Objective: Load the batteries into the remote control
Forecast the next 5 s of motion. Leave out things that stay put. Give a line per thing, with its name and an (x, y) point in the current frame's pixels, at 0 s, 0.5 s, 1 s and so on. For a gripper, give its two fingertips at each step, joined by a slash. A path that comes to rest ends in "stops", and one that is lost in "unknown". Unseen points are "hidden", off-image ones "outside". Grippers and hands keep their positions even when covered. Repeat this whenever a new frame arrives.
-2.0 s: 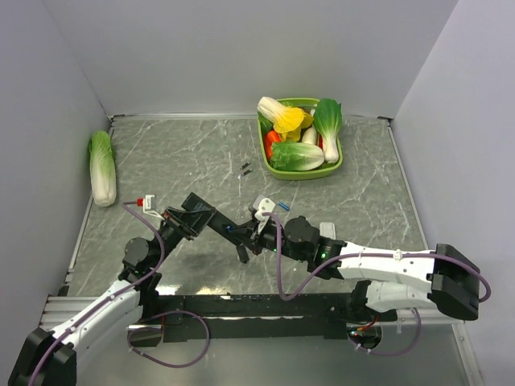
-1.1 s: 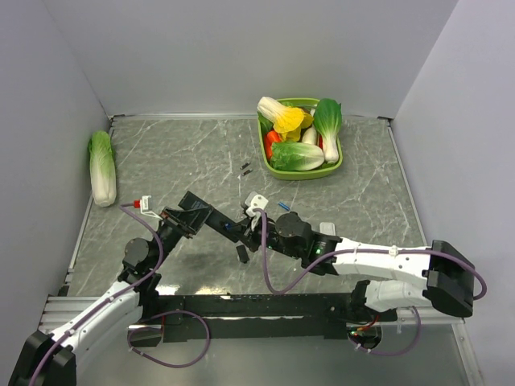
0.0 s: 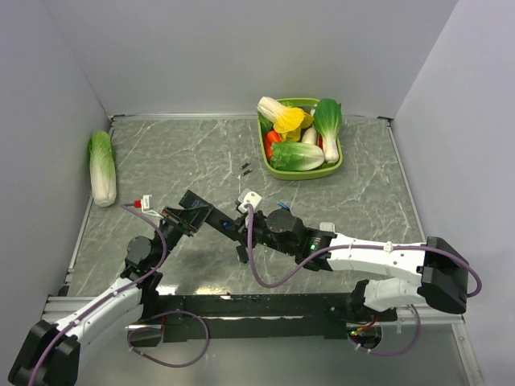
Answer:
black remote control: (212, 216) (212, 216) (212, 214) (214, 212) (223, 222) (227, 227) (228, 229) (229, 229) (229, 229) (228, 228) (219, 219)
blue battery: (229, 226) (229, 226) (229, 226) (232, 224) (238, 238) (240, 245) (241, 247) (242, 247) (242, 248) (242, 247) (236, 235)
robot's left gripper: (211, 204)/(211, 204) (210, 204)/(211, 203) (211, 203)/(211, 203) (211, 202)/(211, 202) (221, 212)/(221, 212) (229, 217)/(230, 217) (231, 218)/(232, 218) (232, 218)/(233, 218) (232, 218)/(233, 218) (231, 218)/(232, 218) (223, 208)/(223, 208)
robot's right gripper: (226, 229)/(229, 225) (224, 230)/(228, 225) (221, 234)/(228, 225) (224, 243)/(237, 222) (244, 241)/(255, 208) (247, 252)/(245, 234) (244, 252)/(241, 241) (239, 251)/(236, 240) (237, 250)/(234, 242) (234, 247)/(233, 243) (232, 253)/(231, 250)

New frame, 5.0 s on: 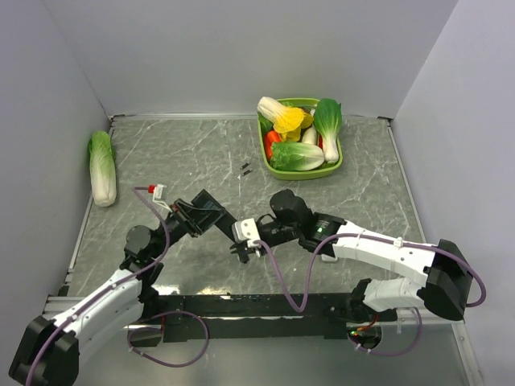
black remote control: (220, 219) (216, 217) (214, 219) (215, 221) (215, 224) (214, 226) (211, 228) stops
blue battery: (237, 236) (233, 232) (232, 235) (232, 239) (232, 243) (230, 244) (227, 244) stops
robot's left gripper: (224, 209)/(225, 210) (215, 204)/(216, 205) (214, 211)/(215, 212) (217, 214)/(219, 215) (218, 215)/(219, 216) (216, 213)/(217, 215) (209, 218)/(211, 218) stops
robot's right gripper: (232, 251)/(231, 248) (241, 260)/(238, 245) (241, 239)/(250, 209) (229, 243)/(238, 225) (229, 237)/(231, 232) (231, 240)/(240, 223) (267, 205)/(281, 196) (279, 205)/(287, 200) (282, 212)/(289, 208) (285, 211)/(285, 211) (276, 220)/(276, 220)

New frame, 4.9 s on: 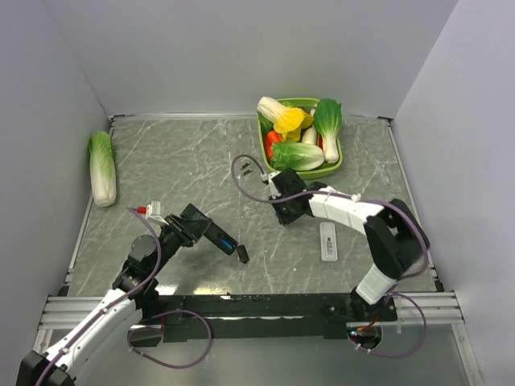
black remote control: (209, 229) (208, 224) (208, 220) (208, 219) stops
blue battery: (226, 243) (226, 237) (226, 233) (228, 232) (229, 232) hidden hidden hidden hidden hidden hidden
robot's left gripper: (208, 219)/(210, 218) (205, 211)/(206, 211) (205, 209)/(205, 208) (207, 209)/(207, 208) (208, 209)/(209, 208) (210, 209)/(211, 208) (210, 208)/(211, 207) (208, 206)/(208, 205) stops
robot's right gripper: (282, 221)/(282, 221) (254, 228)/(254, 228) (243, 230)/(243, 230) (241, 233)/(241, 233) (240, 233)/(240, 233) (239, 235)/(241, 231) (238, 237)/(242, 229) (234, 238)/(241, 225) (232, 238)/(241, 222) (232, 238)/(244, 216) (229, 231)/(245, 204)

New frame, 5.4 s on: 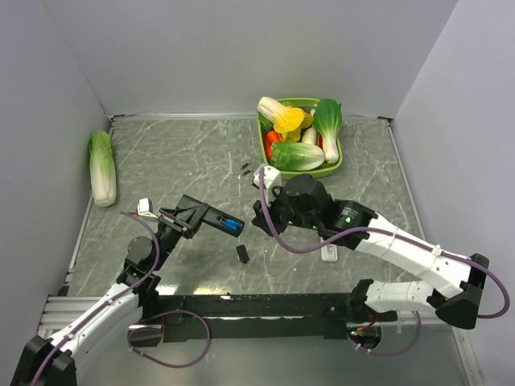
robot's right gripper: (252, 222)/(258, 213) (245, 222)/(247, 220) (242, 225)/(243, 223) (240, 225)/(241, 223) (244, 224)/(250, 215) (244, 230)/(259, 218) (243, 225)/(254, 219) (240, 222)/(249, 219) (238, 223)/(244, 220) (240, 226)/(244, 224) (240, 225)/(242, 224)

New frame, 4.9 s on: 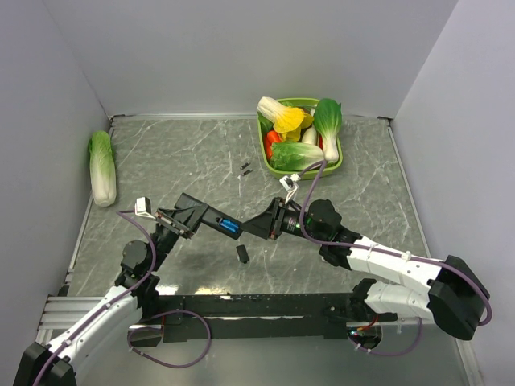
black remote control: (209, 216) (209, 216) (209, 216) (209, 216) (209, 216) (209, 216) (208, 216) (208, 219) (209, 225) (212, 228) (216, 231)
blue battery: (228, 227) (228, 228) (228, 228) (228, 228) (228, 228) (228, 227) (226, 226) (226, 230) (228, 238) (230, 243) (233, 249)
blue battery: (229, 224) (229, 224) (229, 224) (229, 224) (229, 224) (229, 224) (228, 223) (228, 227) (229, 235) (232, 241) (236, 246)
robot's left gripper: (207, 205)/(206, 204) (206, 205)/(206, 204) (206, 205)/(206, 204) (207, 205)/(206, 204) (207, 205)/(206, 204) (207, 205)/(206, 204) (206, 204)/(205, 203) (206, 209)/(206, 208) (207, 215)/(208, 214) (213, 218)/(214, 218) (218, 219)/(219, 220)
robot's right gripper: (240, 225)/(242, 224) (241, 225)/(245, 223) (241, 226)/(247, 222) (238, 228)/(243, 225) (238, 228)/(242, 225) (237, 227)/(241, 225) (237, 226)/(239, 224) (236, 229)/(240, 228) (237, 228)/(247, 222) (233, 243)/(243, 231) (234, 245)/(238, 237)

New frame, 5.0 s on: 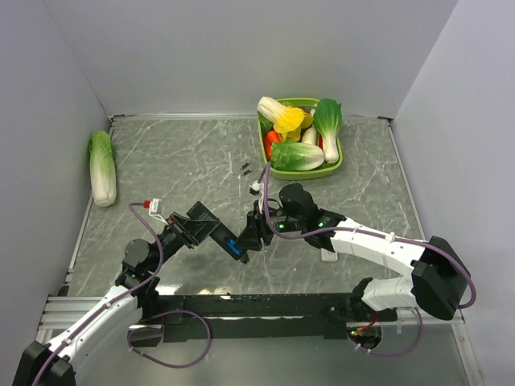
black remote control: (216, 231) (216, 231) (205, 229) (191, 227) (177, 224) (165, 224) (155, 224) (150, 225) (146, 225) (147, 226) (173, 225)
blue battery: (233, 249) (233, 249) (222, 244) (210, 238) (198, 234) (187, 233) (180, 232) (175, 232) (170, 232) (171, 233) (195, 234)
blue battery: (236, 246) (236, 246) (225, 241) (212, 236) (199, 231) (189, 230) (181, 229) (176, 230) (171, 230) (172, 230) (196, 232)
robot's left gripper: (218, 219)/(219, 220) (218, 219)/(218, 220) (204, 220)/(206, 219) (186, 219)/(188, 218) (171, 214)/(174, 212) (160, 215)/(163, 214) (147, 214)/(150, 212) (136, 215)/(139, 213) (136, 217)/(140, 215) (137, 217)/(140, 215) (166, 213)/(169, 212)
robot's right gripper: (234, 245)/(238, 237) (233, 246)/(237, 239) (243, 244)/(257, 228) (248, 272)/(262, 255) (232, 282)/(244, 264) (213, 275)/(223, 256) (226, 269)/(226, 248) (225, 261)/(222, 243) (225, 257)/(222, 244) (226, 256)/(225, 248) (244, 248)/(245, 240)

